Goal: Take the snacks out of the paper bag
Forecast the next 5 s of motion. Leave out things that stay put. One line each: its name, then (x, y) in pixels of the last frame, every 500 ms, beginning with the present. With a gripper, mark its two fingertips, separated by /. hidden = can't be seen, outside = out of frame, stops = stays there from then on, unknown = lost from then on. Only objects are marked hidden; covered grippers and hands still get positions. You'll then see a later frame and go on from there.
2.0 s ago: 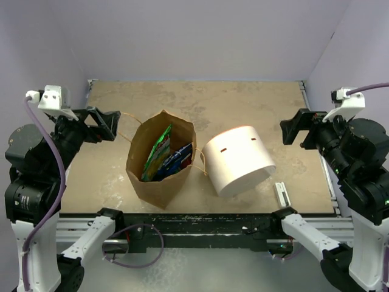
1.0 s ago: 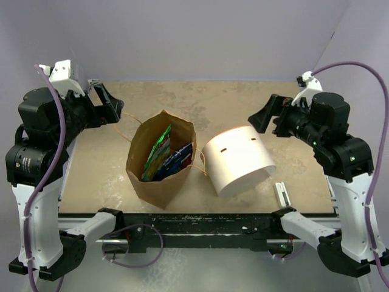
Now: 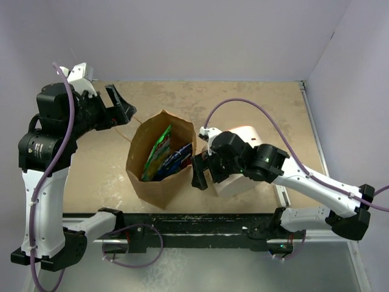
brown paper bag: (160, 159) (160, 159) (160, 159) (160, 159) (160, 159) (160, 159) (161, 159) (161, 158) (152, 147) (143, 135) (148, 139)
white cylindrical container: (238, 161) (247, 157) (264, 151) (268, 150) stops
green Chuba cassava chips bag: (157, 155) (157, 155) (157, 155) (157, 155) (157, 155) (157, 155) (157, 154) (158, 152) (155, 140) (146, 132) (154, 142)
small blue snack packet: (171, 162) (171, 162) (171, 162) (171, 162) (171, 162) (171, 162) (171, 162) (171, 160) (165, 148) (149, 133) hidden
dark blue Burts chips bag: (177, 164) (177, 164) (177, 164) (177, 164) (177, 164) (177, 164) (177, 164) (177, 162) (167, 155) (151, 150) (152, 157)
blue chips bag with red label: (174, 164) (174, 164) (174, 164) (174, 164) (174, 164) (174, 164) (174, 164) (174, 162) (165, 152) (149, 139) hidden
robot's left gripper: (111, 112)/(135, 108) (117, 107)/(139, 101) (125, 107)/(145, 100) (119, 109)/(140, 101) (112, 130)/(134, 123) (122, 140)/(143, 132) (133, 129)/(144, 123) (134, 120)/(135, 119) (117, 99)/(117, 99) (123, 92)/(123, 92) (136, 103)/(136, 103)
robot's right gripper: (193, 183)/(211, 172) (205, 163)/(226, 157) (223, 163)/(245, 159) (226, 146)/(249, 144) (206, 138)/(223, 145) (187, 162)/(200, 168) (192, 166)/(198, 169) (196, 163)/(196, 163) (181, 146)/(181, 146) (171, 147)/(171, 147) (187, 161)/(189, 161)

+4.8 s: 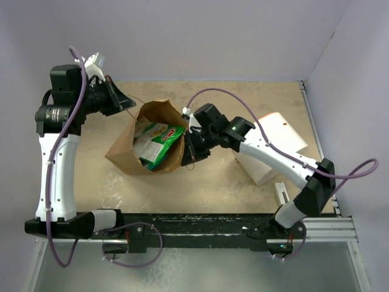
brown paper bag: (148, 140) (148, 137) (148, 138) (148, 138) (148, 136) (149, 138) (151, 141) (150, 140) (138, 136) (111, 140) (105, 150)
green Chuba cassava chips bag: (155, 142) (152, 140) (151, 142) (150, 143) (148, 142) (149, 138) (151, 133) (164, 131) (193, 134) (223, 148) (198, 165)
small blue snack packet: hidden hidden hidden hidden hidden (150, 155) (152, 149) (151, 143) (139, 137) hidden hidden
dark blue Burts chips bag: (153, 158) (152, 155) (151, 156) (150, 156) (148, 155) (151, 156) (154, 157) (153, 154) (143, 146) hidden hidden
blue chips bag with red label: hidden hidden hidden hidden hidden (150, 156) (151, 154) (150, 151) (140, 143) hidden hidden
robot's left gripper: (135, 102)/(135, 102) (137, 105)/(137, 105) (138, 106)/(138, 106) (140, 108)/(140, 108) (141, 109)/(141, 109) (139, 112)/(139, 112) (134, 109)/(134, 109) (126, 104)/(126, 104) (103, 105)/(103, 105) (85, 103)/(85, 103) (86, 104)/(86, 104)
robot's right gripper: (182, 163)/(182, 163) (195, 139)/(201, 135) (174, 141)/(176, 133) (172, 154)/(170, 135) (161, 148)/(159, 132) (156, 135)/(156, 134) (155, 125)/(155, 125) (164, 100)/(164, 100) (197, 88)/(197, 88) (218, 108)/(218, 108) (209, 150)/(209, 150)

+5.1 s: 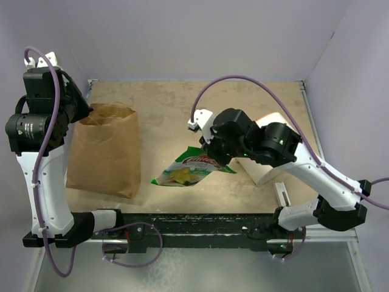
brown paper bag: (105, 151) (124, 142) (122, 145) (114, 151) (113, 152) (113, 152) (110, 156) (109, 158) (108, 159) (110, 156) (117, 141)
green Chuba cassava chips bag: (190, 169) (197, 186) (196, 159) (197, 148) stops
small blue snack packet: hidden (125, 131) (121, 133) hidden (106, 142) hidden (106, 150) (106, 156) (106, 157) (110, 152) hidden
robot's left gripper: (86, 104)/(86, 104) (87, 109)/(87, 109) (88, 113)/(88, 113) (89, 119)/(89, 119) (84, 125)/(84, 125) (90, 126)/(90, 126) (90, 135)/(90, 135) (90, 137)/(90, 137) (91, 140)/(91, 140) (90, 129)/(90, 129) (79, 96)/(79, 96)
robot's right gripper: (208, 154)/(208, 154) (202, 165)/(202, 165) (198, 136)/(198, 136) (199, 121)/(209, 109) (178, 117)/(195, 113) (153, 113)/(169, 116) (132, 102)/(145, 109) (120, 106)/(127, 110) (118, 111)/(122, 113) (130, 108)/(130, 108) (145, 110)/(145, 110)

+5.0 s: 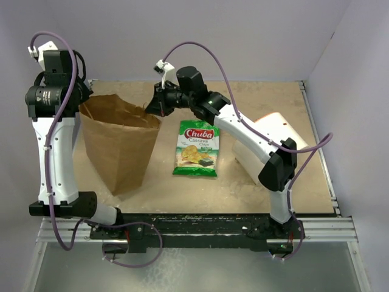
brown paper bag: (118, 140) (117, 115) (128, 138) (133, 146) (135, 147) stops
small blue snack packet: hidden (116, 114) (124, 137) (134, 146) (138, 145) (136, 146) (134, 147) hidden hidden hidden hidden
dark blue Burts chips bag: hidden (123, 125) (123, 148) (130, 154) (132, 153) (133, 153) (133, 153) (133, 151) (134, 151) (136, 150) (137, 150)
blue chips bag with red label: hidden (119, 120) (122, 143) (132, 151) (134, 151) (134, 152) (133, 152) (134, 151) (134, 153) (138, 158) (151, 162)
robot's left gripper: (78, 94)/(78, 94) (86, 74)/(86, 74) (122, 110)/(122, 110) (130, 125)/(130, 125) (132, 129)/(132, 129) (131, 128)/(131, 128) (130, 130)/(130, 130) (130, 132)/(130, 132) (128, 130)/(128, 130) stops
robot's right gripper: (145, 110)/(145, 110) (149, 120)/(149, 120) (161, 178)/(161, 178) (168, 176)/(170, 170) (165, 175)/(167, 158) (150, 165)/(148, 150) (146, 158)/(143, 144) (139, 146)/(138, 138) (140, 142)/(140, 142) (148, 150)/(148, 150) (167, 160)/(167, 160)

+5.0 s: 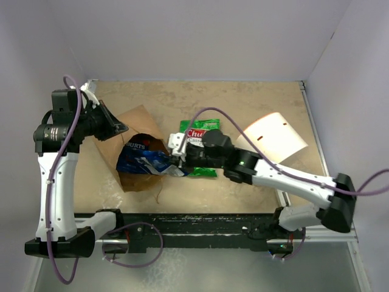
brown paper bag: (134, 149) (134, 149) (133, 147) (134, 149) (134, 150) (134, 150) (134, 150) (135, 148) (143, 151) (147, 154) (149, 159)
dark blue Burts chips bag: (137, 150) (137, 150) (136, 147) (137, 153) (137, 156) (138, 159) (138, 159) (143, 158) (158, 159) (158, 159) (161, 163)
blue chips bag with red label: (151, 162) (151, 160) (140, 155) (138, 158) (137, 159) (138, 161) (138, 162) (143, 162) (157, 164) (155, 167) (153, 170)
robot's left gripper: (127, 127)/(127, 127) (126, 126)/(126, 126) (126, 122)/(126, 122) (126, 126)/(126, 126) (126, 127)/(126, 127) (126, 127)/(126, 127) (127, 127)/(127, 127) (132, 113)/(132, 113) (136, 97)/(136, 97) (137, 91)/(137, 91) (131, 115)/(131, 115)
robot's right gripper: (165, 160)/(165, 160) (169, 159)/(169, 159) (147, 136)/(147, 136) (145, 166)/(147, 150) (142, 166)/(143, 150) (134, 170)/(135, 154) (132, 165)/(135, 150) (134, 157)/(134, 157) (132, 149)/(132, 149) (133, 149)/(133, 149) (135, 153)/(135, 153)

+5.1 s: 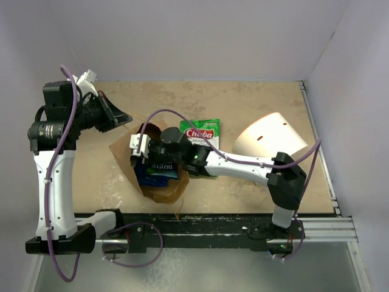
brown paper bag: (150, 161) (150, 161) (150, 160) (148, 162) (143, 169) (140, 173) (140, 173) (141, 172) (141, 170) (140, 157) (142, 147)
small blue snack packet: (148, 163) (152, 162) (167, 129) (187, 100) (197, 138) (196, 147) (196, 150) stops
dark blue Burts chips bag: (162, 164) (161, 164) (160, 163) (158, 164) (153, 172) (147, 178) (148, 178) (148, 177) (148, 174) (150, 163) (159, 151)
blue chips bag with red label: (153, 171) (152, 171) (150, 168) (146, 168) (140, 173) (135, 178) (135, 178) (135, 177) (135, 175) (142, 167) (155, 158)
robot's left gripper: (131, 117)/(131, 117) (128, 121)/(128, 121) (125, 127)/(125, 127) (121, 129)/(121, 129) (122, 130)/(122, 130) (122, 130)/(122, 130) (122, 130)/(122, 130) (134, 125)/(134, 125) (143, 116)/(143, 116) (129, 101)/(129, 101) (101, 84)/(101, 84)
robot's right gripper: (134, 153)/(134, 153) (149, 158)/(149, 158) (176, 113)/(176, 113) (186, 86)/(186, 86) (187, 130)/(187, 130) (182, 149)/(182, 149) (183, 153)/(183, 149) (176, 151)/(179, 136) (166, 172)/(168, 146) (143, 150)/(157, 129) (147, 134)/(165, 116)

